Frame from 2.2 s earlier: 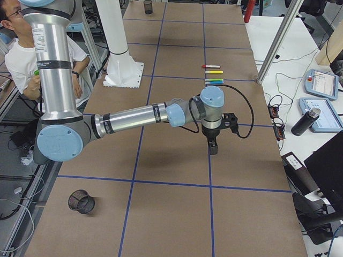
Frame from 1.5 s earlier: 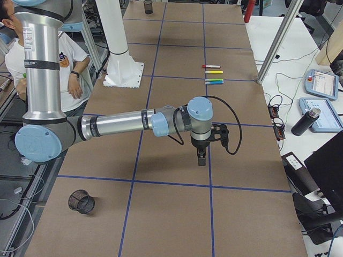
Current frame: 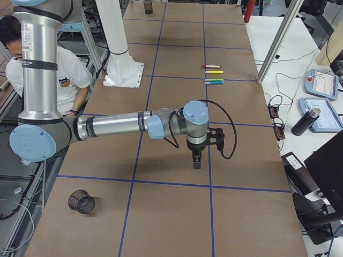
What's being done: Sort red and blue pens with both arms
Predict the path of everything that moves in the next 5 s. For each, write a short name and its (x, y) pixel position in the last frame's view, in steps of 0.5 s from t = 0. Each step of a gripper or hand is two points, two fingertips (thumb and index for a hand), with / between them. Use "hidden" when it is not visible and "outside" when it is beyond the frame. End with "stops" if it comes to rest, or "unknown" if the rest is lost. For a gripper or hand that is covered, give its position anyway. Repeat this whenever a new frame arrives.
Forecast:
green-handled reacher stick: (44, 169) (48, 163) (53, 157) (57, 152) stops
hand on the left: (49, 120)/(51, 125) (51, 123)/(52, 128) (52, 126)/(53, 131) (54, 129)/(54, 134) (55, 130)/(54, 134) (56, 131)/(54, 135) stops
robot's right gripper: (197, 149)/(197, 167) (197, 148)/(197, 166) (198, 140)/(200, 158) (197, 127)/(200, 143) (199, 100)/(201, 113) (197, 83)/(198, 94) (204, 78)/(205, 88) (211, 78)/(212, 86) (214, 77)/(215, 84) (213, 79)/(213, 86) (212, 81)/(212, 86)

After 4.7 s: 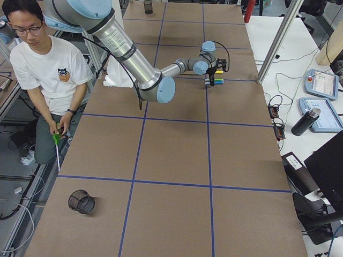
blue pen: (214, 83) (214, 83) (214, 83) (215, 83) (215, 84) (218, 83) (219, 83) (215, 88) (211, 101) (206, 119) (191, 140)
robot's left gripper: outside/(192, 4) outside/(192, 4) outside/(191, 4) outside/(191, 4) outside/(191, 4) outside/(192, 4) outside/(199, 4) (207, 9)/(208, 13) (214, 21)/(215, 25) (219, 31)/(220, 35) (220, 39)/(221, 44)
robot's right gripper: (212, 80)/(213, 86) (212, 81)/(212, 86) (211, 82)/(212, 86) (211, 83)/(212, 87) (211, 84)/(211, 86) (214, 81)/(215, 83) (216, 83)/(216, 84) (212, 87)/(212, 89) (207, 99)/(207, 101) (201, 119)/(201, 121) (188, 139)/(186, 141)

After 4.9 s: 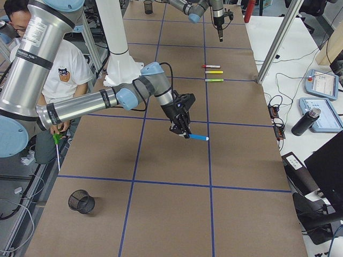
blue pen: (194, 137) (176, 160) (153, 180) (121, 195) (95, 206) (92, 200) (88, 195) (91, 193) (92, 193) (91, 194) (90, 196)
robot's left gripper: (220, 38)/(221, 42) (220, 45)/(221, 50) (220, 48)/(221, 53) stops
robot's right gripper: (190, 136)/(188, 138) (172, 164)/(170, 167) (153, 175)/(151, 179) (117, 196)/(115, 200) (92, 201)/(89, 205) (90, 191)/(88, 195) (87, 192)/(85, 196) (91, 191)/(90, 195) (93, 191)/(91, 195) (92, 193)/(91, 197) (90, 193)/(88, 197)

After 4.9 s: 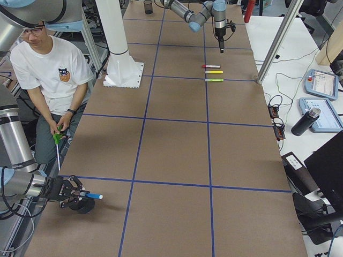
blue pen: (90, 195) (87, 197) (84, 199) stops
robot's left gripper: (221, 49)/(222, 54) (221, 48)/(222, 54) (221, 48)/(222, 53) (221, 48)/(222, 53) (221, 48)/(222, 54) (219, 50)/(221, 55) (215, 55)/(217, 60) (211, 59)/(213, 65) (211, 62)/(211, 68) (211, 64)/(211, 69) (211, 66)/(211, 69)
robot's right gripper: (90, 193)/(89, 197) (87, 194)/(86, 198) (84, 196)/(82, 200) (84, 194)/(81, 203) (94, 188)/(90, 198) (113, 176)/(111, 188) (148, 160)/(146, 178) (177, 139)/(175, 159) (201, 123)/(201, 141) (216, 109)/(218, 125) (221, 99)/(223, 115)

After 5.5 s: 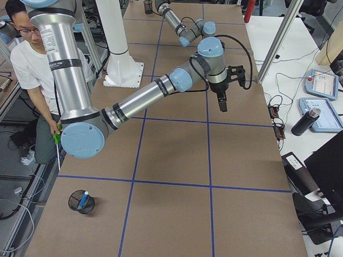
hand on the right: (57, 126)/(61, 131) (57, 126)/(61, 131) (57, 125)/(61, 131) (57, 125)/(62, 131) (58, 126)/(62, 131) (58, 126)/(62, 132) (60, 125)/(63, 131) (63, 124)/(65, 130) stops
robot's left gripper: (211, 67)/(211, 69) (211, 68)/(211, 69) (211, 68)/(211, 69) (218, 57)/(218, 58) (214, 32)/(214, 33) (204, 8)/(204, 8) outside outside outside outside outside
robot's right gripper: (223, 95)/(225, 111) (223, 95)/(225, 110) (223, 95)/(225, 110) (225, 92)/(227, 107) (226, 95)/(228, 109) (224, 101)/(226, 115) (217, 114)/(219, 129) stops

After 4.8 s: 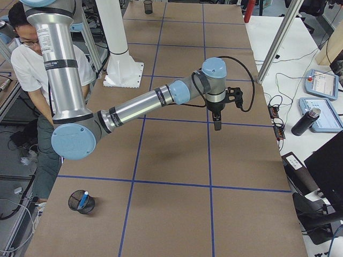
robot's right gripper: (215, 114)/(217, 130) (214, 116)/(216, 131) (214, 118)/(215, 133) (213, 119)/(214, 134) (212, 119)/(213, 135) stops

